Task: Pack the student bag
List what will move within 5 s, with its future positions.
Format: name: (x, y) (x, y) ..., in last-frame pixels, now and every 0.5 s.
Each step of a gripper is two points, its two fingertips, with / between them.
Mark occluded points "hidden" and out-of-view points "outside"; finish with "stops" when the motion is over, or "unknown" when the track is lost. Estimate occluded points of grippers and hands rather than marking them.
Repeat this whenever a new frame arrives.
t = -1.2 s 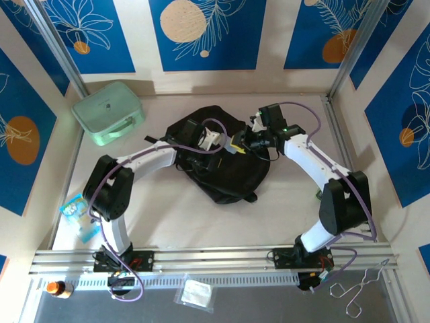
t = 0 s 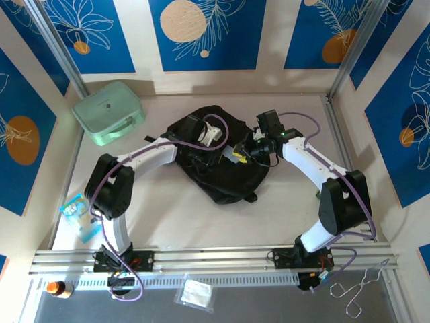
small blue and yellow pack: (234, 155) (232, 156) (226, 150) (227, 150) (225, 148) (222, 146) (223, 146) (221, 145) (217, 145) hidden hidden
robot's left gripper: (213, 155)/(218, 158) (210, 147)/(216, 149) (199, 146)/(207, 148) (180, 144)/(193, 143) (177, 145)/(189, 142) (179, 155)/(190, 152) (182, 156)/(187, 153) (186, 156)/(190, 153) (191, 154)/(191, 154) (192, 152)/(192, 152) (194, 150)/(194, 150)
robot's right gripper: (236, 154)/(238, 156) (235, 156)/(237, 158) (225, 149)/(227, 151) (230, 146)/(236, 153) (226, 149)/(228, 150) (218, 147)/(220, 149) (220, 144)/(225, 148) (215, 144)/(221, 148) (213, 146)/(219, 148) (197, 142)/(202, 142) (197, 150)/(202, 149)

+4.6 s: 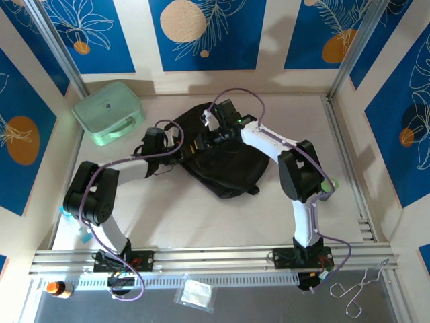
black backpack: (219, 149) (219, 149) (219, 149) (219, 149) (221, 148) (225, 146) stops
robot's left gripper: (193, 151)/(193, 151) (194, 150)/(194, 150) (193, 150)/(193, 150) (192, 151)/(192, 151) (191, 154)/(191, 154) (195, 140)/(195, 140) (164, 128)/(181, 124) (106, 159)/(131, 151) (108, 168)/(132, 163) (124, 159)/(147, 159) (125, 155)/(148, 155)
robot's right gripper: (197, 146)/(202, 145) (197, 150)/(202, 149) (201, 149)/(201, 149) (212, 139)/(212, 139) (234, 130)/(234, 130) (249, 132)/(249, 132) (258, 117)/(279, 124) (286, 143)/(310, 149) (276, 152)/(299, 153) (274, 151)/(296, 151) (275, 149)/(297, 150)

